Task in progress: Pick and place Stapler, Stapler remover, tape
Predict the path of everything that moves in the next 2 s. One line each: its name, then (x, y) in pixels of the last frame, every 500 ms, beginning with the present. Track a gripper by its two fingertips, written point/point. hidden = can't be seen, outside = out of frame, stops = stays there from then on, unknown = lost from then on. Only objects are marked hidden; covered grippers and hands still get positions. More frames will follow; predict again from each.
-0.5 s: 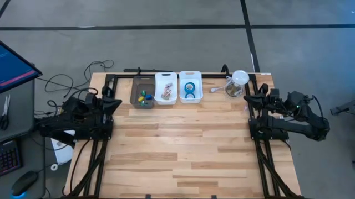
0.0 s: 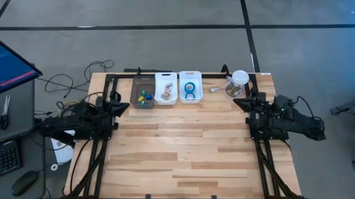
robot's left gripper: (129, 104)/(129, 104) (137, 108)/(137, 108) (140, 110)/(140, 110) stops
robot's right gripper: (234, 100)/(234, 100) (227, 104)/(227, 104) (223, 106)/(223, 106) stops

